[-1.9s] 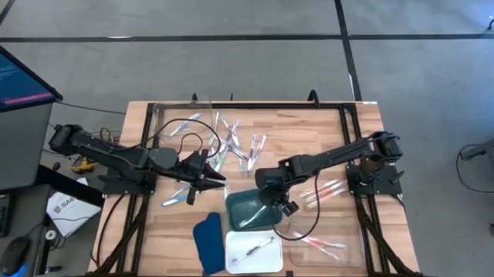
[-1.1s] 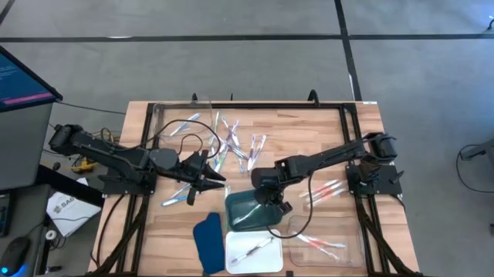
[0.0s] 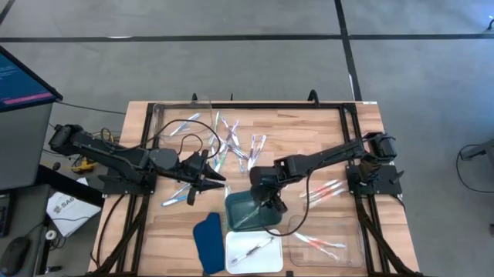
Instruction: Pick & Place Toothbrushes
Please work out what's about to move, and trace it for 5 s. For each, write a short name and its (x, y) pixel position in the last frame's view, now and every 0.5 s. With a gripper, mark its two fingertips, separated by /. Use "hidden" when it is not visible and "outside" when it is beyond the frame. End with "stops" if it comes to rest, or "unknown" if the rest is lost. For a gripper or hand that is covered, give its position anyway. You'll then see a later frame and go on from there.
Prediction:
robot's right gripper: (262, 206)/(257, 196) (257, 204)/(252, 194) (259, 199)/(255, 190) (265, 184)/(262, 175) (272, 177)/(270, 167) (284, 186)/(283, 177) (305, 182)/(306, 176) (315, 178)/(317, 174) (327, 182)/(329, 179) (324, 188)/(326, 184) (322, 191)/(325, 183)

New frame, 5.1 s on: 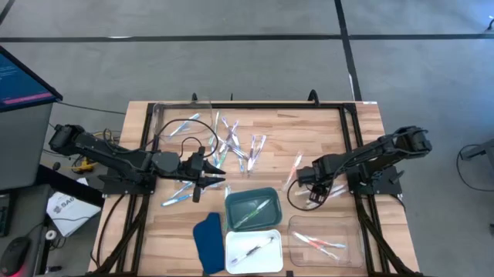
orange wrapped toothbrush: (316, 188) (313, 185) (310, 182) (305, 178) (303, 187) (319, 222) (318, 241) (313, 240) stops
robot's right gripper: (319, 189)/(322, 181) (316, 184)/(317, 182) (313, 184)/(313, 183) (308, 177)/(308, 176) (311, 192)/(311, 191) (331, 232)/(331, 231) (327, 239)/(327, 238) (323, 242)/(324, 241) stops

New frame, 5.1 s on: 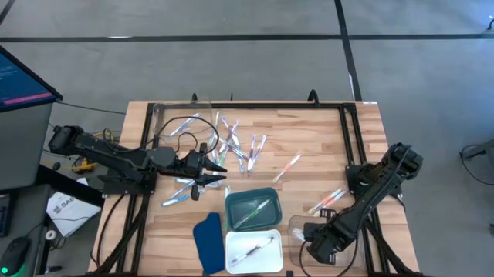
robot's left gripper: (227, 172)/(227, 177) (227, 172)/(226, 177) (227, 172)/(226, 177) (227, 172)/(226, 177) (227, 172)/(226, 178) (226, 178)/(225, 183) (223, 189)/(221, 194) (222, 180)/(222, 185) (216, 166)/(217, 170) (208, 166)/(208, 171) (208, 164)/(208, 168)
robot's right gripper: (322, 240)/(322, 239) (322, 239)/(322, 236) (322, 239)/(324, 231) (320, 239)/(322, 227) (297, 213)/(298, 205) (281, 190)/(281, 185) (261, 181)/(261, 176) (248, 165)/(247, 160) (234, 151)/(233, 146) (231, 143)/(231, 141) (241, 127)/(241, 126)

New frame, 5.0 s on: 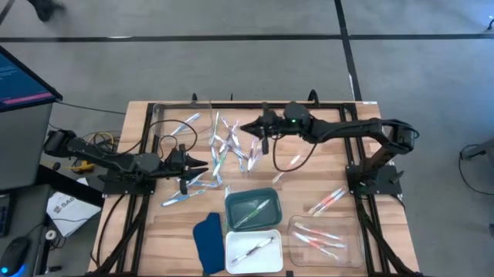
robot's left gripper: (208, 164)/(208, 168) (208, 163)/(208, 168) (208, 163)/(208, 168) (208, 163)/(208, 168) (208, 163)/(208, 168) (208, 173)/(208, 177) (208, 197)/(207, 200) (196, 201)/(196, 205) (184, 197)/(184, 202) (188, 195)/(189, 200) (187, 193)/(188, 200)
robot's right gripper: (241, 127)/(241, 126) (259, 116)/(259, 116) (260, 121)/(260, 121) stops

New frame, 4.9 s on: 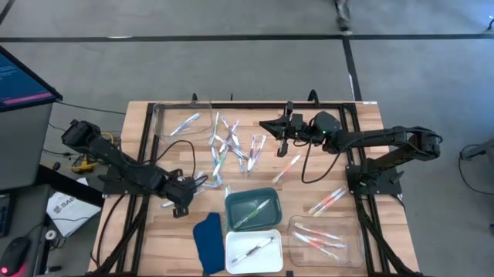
blue wrapped toothbrush: (183, 198) (183, 198) (182, 199) (184, 189) (186, 161) (185, 120) (184, 111) (187, 116) (188, 120) (189, 124) (189, 126)
robot's left gripper: (188, 194)/(188, 199) (186, 192)/(187, 200) (186, 197)/(186, 198) (194, 194)/(194, 194) (196, 161)/(196, 161) (190, 112)/(190, 112) (189, 114)/(189, 114) (192, 116)/(192, 116) (195, 121)/(195, 122) (194, 124)/(194, 124) (194, 124)/(194, 127)

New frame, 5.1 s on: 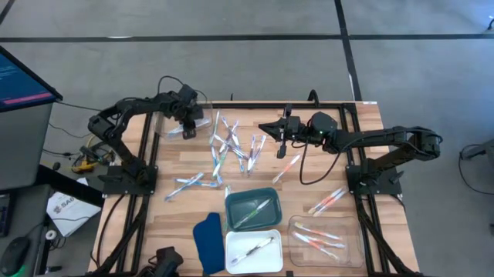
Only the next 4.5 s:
robot's left gripper: (193, 124)/(194, 127) (189, 111)/(191, 118) (185, 104)/(188, 110) (203, 120)/(206, 125) (215, 136)/(218, 140) (218, 154)/(221, 158) (212, 160)/(215, 163) (210, 176)/(213, 178) (223, 190)/(223, 192) (215, 178)/(215, 179)

